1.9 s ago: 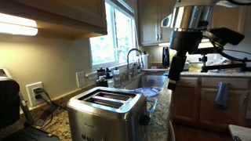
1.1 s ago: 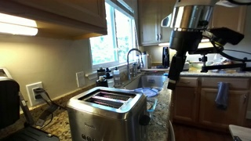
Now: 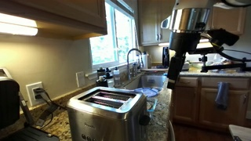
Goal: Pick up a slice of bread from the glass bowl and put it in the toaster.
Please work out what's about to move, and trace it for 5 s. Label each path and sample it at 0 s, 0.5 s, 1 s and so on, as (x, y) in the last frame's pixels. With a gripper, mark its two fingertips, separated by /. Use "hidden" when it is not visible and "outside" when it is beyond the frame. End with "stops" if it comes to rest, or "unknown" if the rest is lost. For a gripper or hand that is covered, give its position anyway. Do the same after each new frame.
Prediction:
gripper: (175, 77)/(170, 88) (174, 75)/(169, 84) (170, 75)/(164, 85) (166, 78)/(160, 88) (163, 78)/(156, 86) (160, 79)/(152, 87) (158, 82)/(150, 90) (157, 86)/(149, 94) (156, 89)/(148, 98) (152, 90)/(145, 98) (149, 90)/(141, 99)

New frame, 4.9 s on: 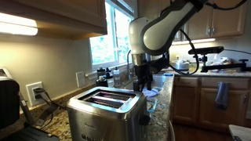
gripper: (149, 90)/(141, 98) (147, 92)/(140, 100) (145, 93)/(138, 101) (143, 95)/(136, 102) (142, 95)/(135, 103) (141, 96)/(134, 103) (141, 97)/(134, 104) (142, 100)/(135, 107) (141, 102)/(136, 107) (140, 104)/(138, 106) (139, 104)/(138, 105)

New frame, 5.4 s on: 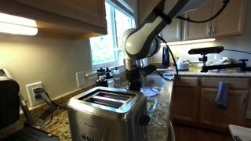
slice of bread: hidden hidden (136, 93) (139, 90) (139, 85) (138, 80) (137, 74) (138, 71) (136, 73) (134, 74) (131, 75)
gripper: (136, 100)/(135, 101) (135, 94)/(134, 95) (135, 89)/(134, 90) (137, 85)/(136, 86) (138, 81)/(138, 82) (137, 74)/(136, 75) (136, 69)/(135, 69) (136, 66)/(135, 67) (136, 70)/(135, 71) (135, 71)/(134, 72) (130, 70)/(129, 71)

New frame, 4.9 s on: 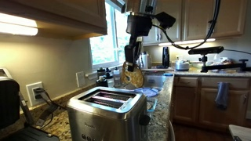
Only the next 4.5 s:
slice of bread: (132, 76) (129, 76) (126, 78) (122, 83) (116, 86) (117, 87) (117, 87) (118, 87) (115, 86) (114, 87)
gripper: (131, 70)/(130, 71) (128, 69)/(127, 70) (126, 73)/(125, 74) (121, 78)/(119, 79) (115, 81)/(114, 82) (115, 81)/(114, 82) (116, 81)/(114, 82) (116, 81)/(115, 83) (114, 81)/(113, 83) (113, 81)/(112, 83)

